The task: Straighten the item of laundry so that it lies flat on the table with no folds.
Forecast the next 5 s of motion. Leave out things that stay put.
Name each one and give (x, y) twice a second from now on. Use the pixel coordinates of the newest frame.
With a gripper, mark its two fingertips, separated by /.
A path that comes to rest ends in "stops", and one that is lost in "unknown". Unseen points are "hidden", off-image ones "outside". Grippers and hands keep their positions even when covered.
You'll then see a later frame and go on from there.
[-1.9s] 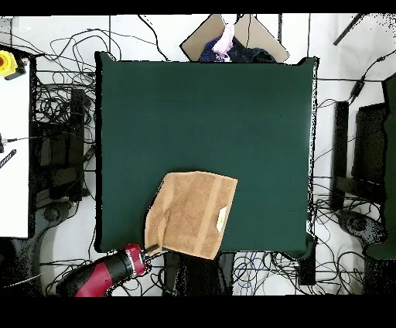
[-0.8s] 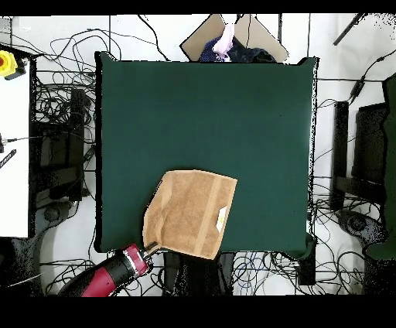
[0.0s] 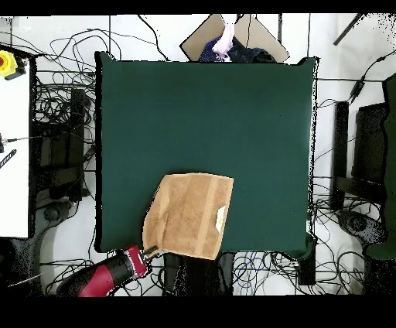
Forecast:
tan towel: (187, 215) (182, 217) (180, 218) stops
gripper: (158, 248)/(158, 248) (149, 253)/(149, 253) (143, 252)/(143, 252) (142, 252)/(142, 252) (142, 252)/(142, 252) (141, 252)/(144, 262) (131, 243)/(134, 252) (114, 220)/(120, 228) (123, 213)/(131, 219) (127, 205)/(136, 210) (148, 205)/(157, 209)

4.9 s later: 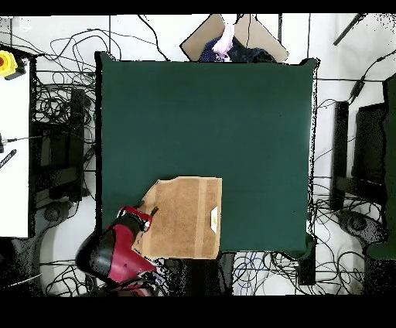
gripper: (147, 204)/(156, 208) (161, 217)/(171, 219) (171, 225)/(181, 225) (176, 225)/(186, 224) (182, 217)/(192, 215) (186, 210)/(195, 208) (188, 210)/(197, 206) (197, 196)/(206, 193) (202, 185)/(211, 182) (203, 185)/(212, 180) (206, 184)/(214, 179)

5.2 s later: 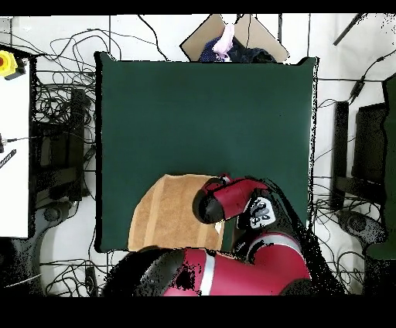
gripper: (218, 183)/(226, 177) (237, 186)/(245, 180) (237, 192)/(244, 185) (233, 206)/(241, 201) (222, 213)/(231, 208) (205, 205)/(215, 201) (205, 204)/(213, 202) (202, 202)/(202, 202) (203, 201)/(203, 201) stops

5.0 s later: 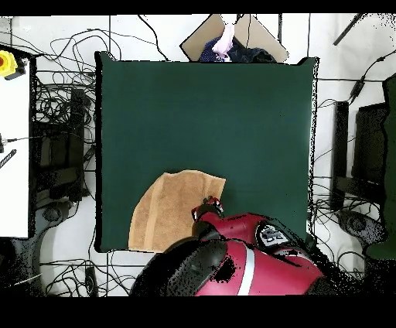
tan towel: (177, 212) (187, 208) (195, 205) (199, 202) (201, 200) (212, 193) (227, 183) (240, 178) stops
gripper: (205, 200)/(205, 200) (217, 196)/(217, 196) (227, 186)/(227, 186) (226, 186)/(226, 186) (228, 184)/(228, 184) (236, 175)/(236, 175) (254, 167)/(254, 167) (270, 161)/(270, 161) (269, 165)/(270, 164) (261, 169)/(270, 162) (236, 182)/(244, 175)

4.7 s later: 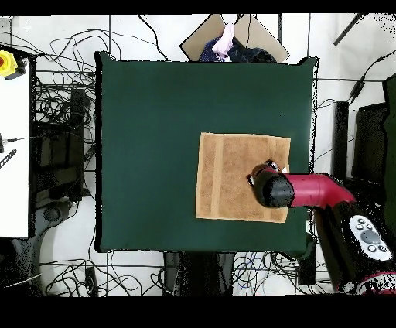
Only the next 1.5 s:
gripper: (255, 172)/(263, 165) (227, 188)/(236, 181) (206, 199)/(215, 193) (193, 211)/(202, 207)

